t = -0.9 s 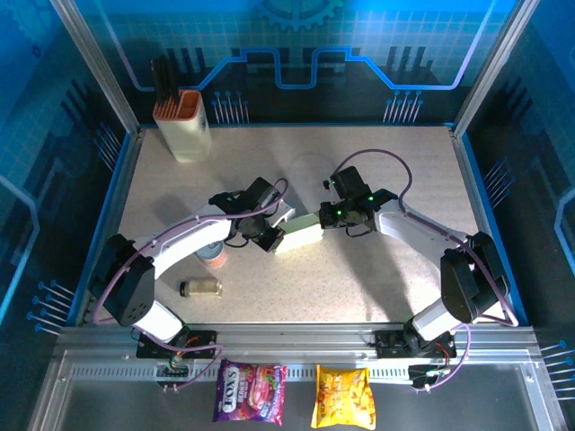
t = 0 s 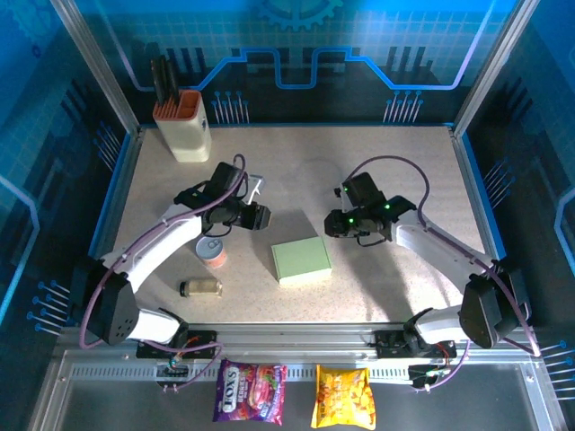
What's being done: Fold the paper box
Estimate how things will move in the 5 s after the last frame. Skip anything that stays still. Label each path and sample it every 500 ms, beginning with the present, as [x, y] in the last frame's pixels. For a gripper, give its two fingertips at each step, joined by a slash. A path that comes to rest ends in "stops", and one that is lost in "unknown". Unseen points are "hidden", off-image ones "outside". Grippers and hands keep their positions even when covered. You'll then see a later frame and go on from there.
light green paper box: [301, 260] [302, 260] [301, 260] [283, 231] [240, 206] [210, 189] [203, 180] stops
robot's left gripper: [256, 216]/[267, 219] [256, 254]/[273, 250] [273, 261]/[284, 256] [259, 231]/[271, 225] [215, 202]/[226, 194] [186, 184]/[196, 174] [180, 176]/[189, 165] [176, 185]/[190, 168] [163, 178]/[185, 160] [185, 200]/[215, 196] [189, 199]/[218, 199]
robot's right gripper: [328, 228]/[335, 228] [321, 241]/[336, 240] [318, 255]/[328, 255] [302, 235]/[312, 235] [253, 199]/[263, 200] [223, 185]/[232, 188] [213, 175]/[225, 178] [209, 178]/[229, 180] [249, 181]/[271, 181] [325, 189]/[352, 184] [367, 212]/[397, 207]

